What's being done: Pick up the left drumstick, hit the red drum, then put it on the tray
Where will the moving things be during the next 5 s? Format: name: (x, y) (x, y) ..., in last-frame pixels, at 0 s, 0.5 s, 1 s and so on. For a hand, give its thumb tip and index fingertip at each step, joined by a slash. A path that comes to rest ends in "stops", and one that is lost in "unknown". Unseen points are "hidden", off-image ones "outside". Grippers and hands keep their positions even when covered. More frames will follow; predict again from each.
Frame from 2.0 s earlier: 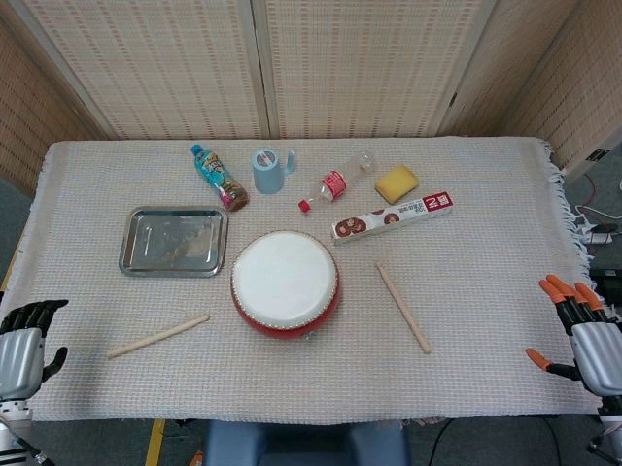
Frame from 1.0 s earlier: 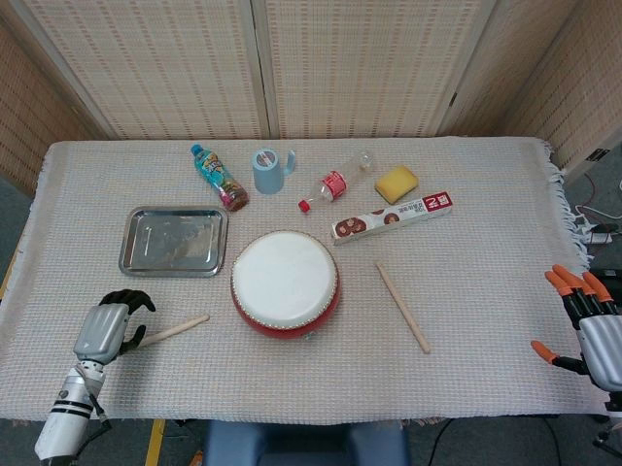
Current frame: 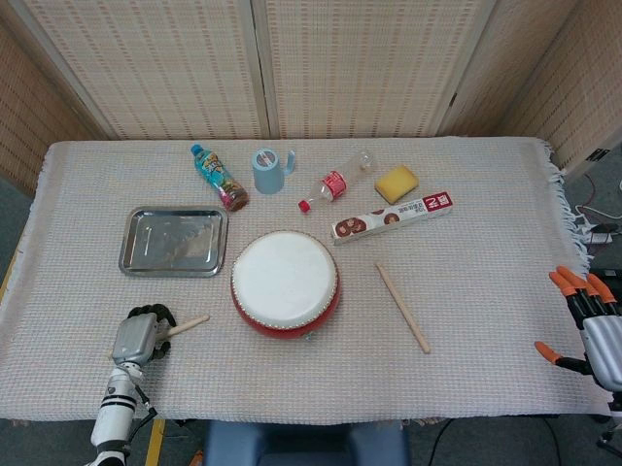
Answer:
wooden drumstick: (158, 337) (158, 337) (160, 334) (158, 328) (146, 317) (143, 310) (144, 313) (137, 312) (144, 307) (157, 296) (182, 297)
left robot hand: (168, 343)/(175, 326) (169, 340)/(177, 325) (169, 339)/(177, 329) (165, 335)/(173, 323) (155, 320)/(160, 298) (144, 316)/(155, 296) (143, 319)/(155, 302) (149, 309)/(161, 294) (163, 301)/(173, 288) (180, 299)/(187, 289) (189, 296)/(192, 291)

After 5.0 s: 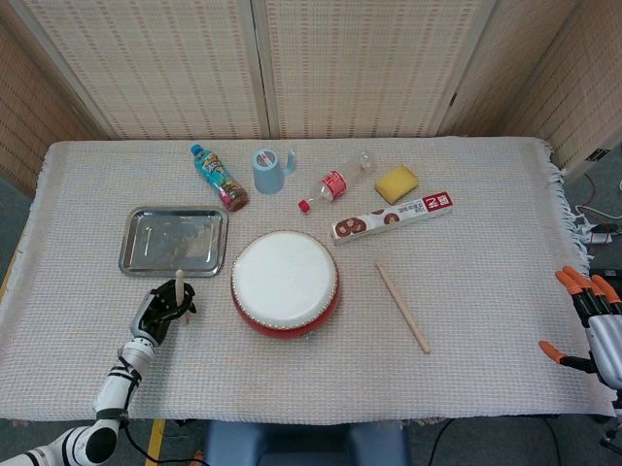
wooden drumstick: (182, 297) (180, 301) (173, 300) (172, 298) (171, 294) (167, 303) (165, 316) (167, 329) (163, 333) (162, 329) (157, 319)
left robot hand: (189, 296)/(192, 291) (188, 296)/(192, 290) (182, 291)/(188, 292) (184, 295)/(181, 290) (188, 299)/(179, 291) (189, 304)/(176, 295) (191, 321)/(177, 308) (195, 341)/(181, 325) (197, 348)/(182, 332) (189, 340)/(179, 331) (177, 324)/(167, 313)

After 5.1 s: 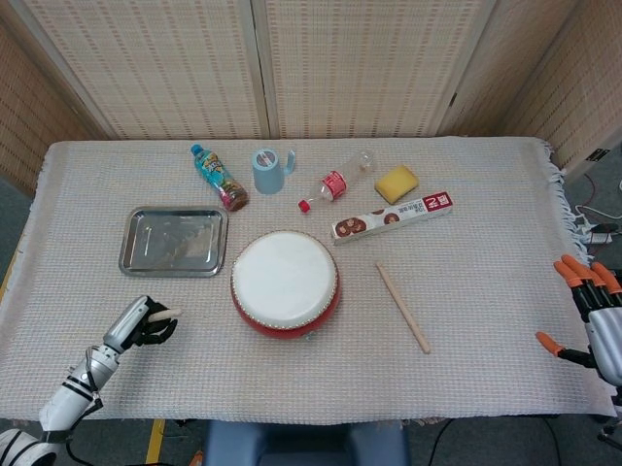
wooden drumstick: (155, 317) (165, 297) (197, 278) (223, 264) (223, 260) (225, 264) (230, 258) (231, 264) (232, 262) (230, 261) (225, 252)
left robot hand: (175, 321)/(165, 310) (174, 305)/(180, 291) (205, 285)/(211, 272) (227, 274)/(235, 258) (227, 271)/(235, 254) (230, 274)/(239, 257) (235, 268)/(243, 252) (236, 274)/(244, 257) (237, 271)/(245, 256) (235, 270)/(243, 255) (230, 262)/(238, 246)

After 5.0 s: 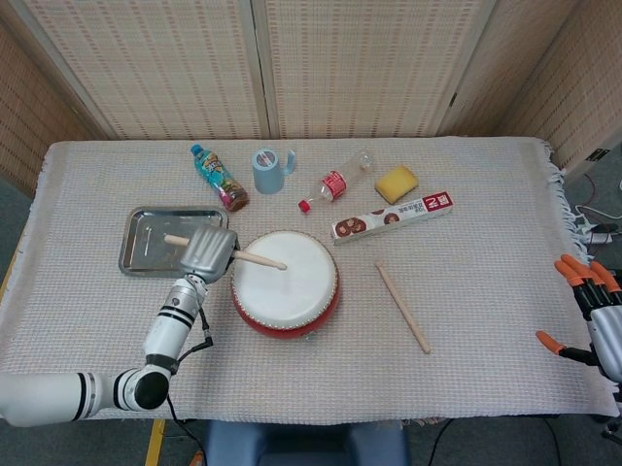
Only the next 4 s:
wooden drumstick: (225, 252) (225, 260) (186, 234) (160, 227) (164, 229) (172, 230) (178, 236) stops
left robot hand: (230, 262)/(238, 246) (230, 269)/(238, 253) (192, 244)/(198, 228) (168, 234)/(172, 219) (170, 235)/(176, 211) (177, 237)/(185, 198) (175, 246)/(184, 197) (173, 238)/(177, 188) (131, 259)/(131, 208)

